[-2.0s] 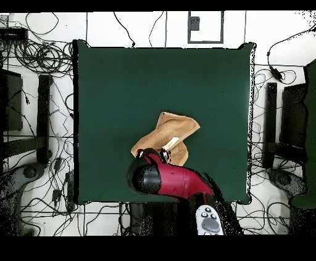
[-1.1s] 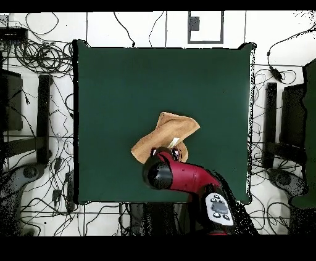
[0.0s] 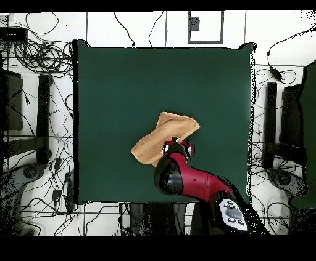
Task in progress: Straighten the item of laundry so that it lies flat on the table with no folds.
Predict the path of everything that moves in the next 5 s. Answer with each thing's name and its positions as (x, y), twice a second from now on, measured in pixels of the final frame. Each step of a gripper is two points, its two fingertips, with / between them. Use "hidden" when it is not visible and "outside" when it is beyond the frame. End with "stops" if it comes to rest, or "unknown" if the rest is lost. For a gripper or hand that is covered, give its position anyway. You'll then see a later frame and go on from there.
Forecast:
red and black robot gripper: (175, 138)/(187, 139) (171, 140)/(182, 141) (169, 143)/(181, 143) (168, 142)/(180, 143) (169, 141)/(181, 142) (170, 139)/(183, 140) (170, 139)/(182, 140) (167, 143)/(179, 143) (165, 143)/(176, 144) (165, 143)/(169, 144) (165, 143)/(169, 143)

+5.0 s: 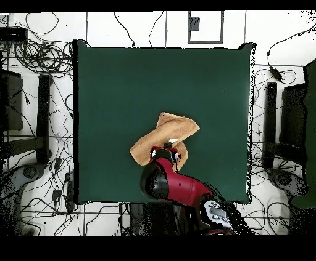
tan towel: (165, 143) (163, 146) (158, 152) (150, 158) (134, 163) (117, 162) (117, 160) (102, 156) (99, 152) (96, 150) (91, 147)
red and black robot gripper: (165, 143)/(169, 143) (159, 146)/(163, 146) (146, 156)/(150, 156) (128, 170)/(132, 171) (118, 177)/(122, 178) (107, 178)/(111, 180) (100, 175)/(104, 178) (88, 170)/(92, 172) (85, 163)/(89, 166) (80, 160)/(84, 162) (77, 156)/(81, 159)

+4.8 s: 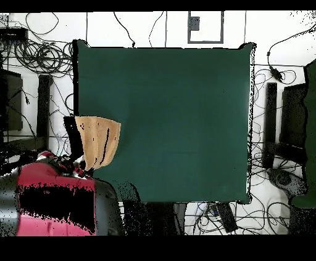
tan towel: (90, 151) (92, 138) (106, 129) (120, 132) (131, 135) (138, 137) (148, 139) (154, 141) (160, 147) (166, 150) (166, 150)
red and black robot gripper: (74, 161)/(78, 163) (86, 147)/(90, 150) (104, 138)/(108, 141) (121, 138)/(124, 140) (137, 138)/(141, 141) (151, 138)/(154, 141) (168, 141)/(171, 145) (180, 144)/(182, 148) (188, 160)/(191, 163) (187, 162)/(198, 161) (180, 159)/(192, 158)

